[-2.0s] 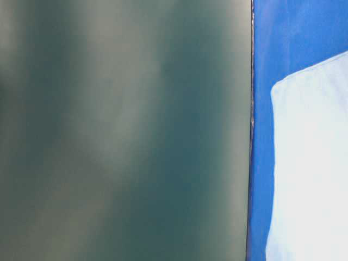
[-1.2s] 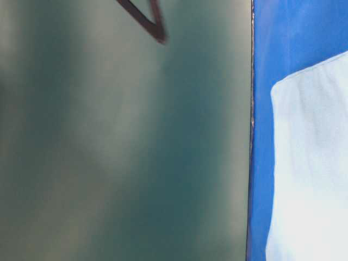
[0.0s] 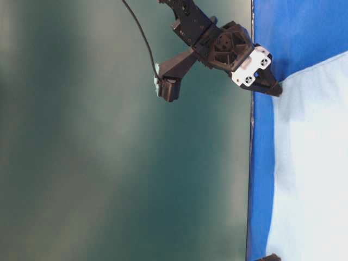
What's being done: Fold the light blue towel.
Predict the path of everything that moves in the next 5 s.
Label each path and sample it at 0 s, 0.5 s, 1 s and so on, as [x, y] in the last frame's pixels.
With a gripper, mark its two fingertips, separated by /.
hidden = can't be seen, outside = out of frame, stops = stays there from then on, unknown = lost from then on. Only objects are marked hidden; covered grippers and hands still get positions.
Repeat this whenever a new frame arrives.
light blue towel: [312, 164] [311, 165] [304, 165] [302, 164] [315, 159] [327, 153] [327, 152] [327, 153] [327, 153] [328, 154] [319, 152]
right gripper: [279, 95]/[281, 92] [277, 96]/[279, 93] [261, 96]/[264, 93] [255, 88]/[257, 85] [272, 72]/[275, 69] [309, 61]/[312, 57] [325, 63]/[329, 58] [315, 55]/[332, 50] [281, 62]/[285, 57] [310, 75]/[314, 71] [297, 73]/[301, 68]
left gripper: [275, 254]/[279, 258] [275, 255]/[279, 258] [256, 255]/[260, 258] outside outside outside outside outside outside outside outside

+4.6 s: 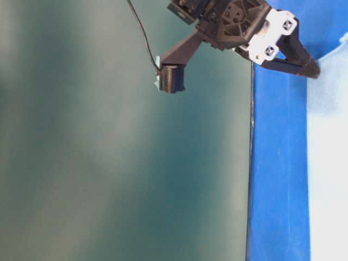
light blue towel: [328, 154] [317, 152] [305, 149] [294, 147] [252, 141] [255, 133] [266, 117] [271, 99] [280, 80] [292, 56] [301, 43]
right gripper: [316, 78]/[319, 73] [293, 71]/[296, 67] [270, 65]/[273, 61] [247, 59]/[250, 55] [199, 35]/[203, 31] [196, 41]/[200, 37] [191, 76]/[194, 73] [184, 111]/[186, 108] [196, 102]/[198, 100] [212, 86]/[214, 83] [228, 85]/[230, 82]
left gripper: outside outside outside outside outside outside [199, 137]/[207, 142] [202, 69]/[212, 75] [228, 45]/[238, 49] [263, 20]/[273, 21] [307, 16]/[317, 19]

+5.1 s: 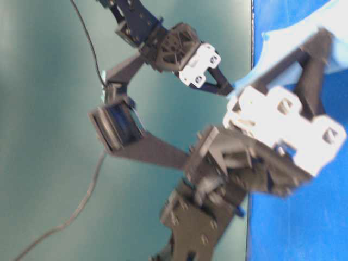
light blue towel: [300, 48] [303, 64] [306, 80] [310, 91] [310, 91] [310, 91] [310, 91] [310, 91] [311, 91] [306, 91] [301, 91]
right gripper: [231, 95]/[233, 91] [235, 104]/[238, 101] [238, 113]/[241, 109] [205, 83]/[208, 80] [168, 26]/[172, 24] [183, 12]/[190, 8] [202, 38]/[205, 35] [256, 61]/[259, 58] [280, 61]/[283, 57] [265, 61]/[268, 58] [251, 61]/[254, 58]
left gripper: [322, 30]/[331, 35] [335, 66]/[339, 75] [345, 103]/[346, 115] [254, 161]/[278, 170] [188, 198]/[199, 203] [179, 214]/[189, 218] [186, 166]/[194, 169] [249, 129]/[254, 131] [278, 129]/[283, 132] [263, 131]/[268, 134] [250, 131]/[254, 134]

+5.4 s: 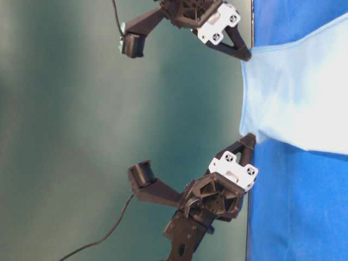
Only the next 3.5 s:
light blue towel: [300, 91] [304, 90] [327, 84] stops
right gripper: [247, 60]/[250, 57] [262, 41]/[266, 37] [314, 23]/[317, 19] [341, 17]/[347, 10] [339, 13]/[347, 4] outside outside outside
left gripper: [251, 134]/[255, 136] [270, 143]/[276, 146] [338, 150]/[346, 154] [347, 152]/[347, 162] [345, 153]/[347, 170] outside outside outside

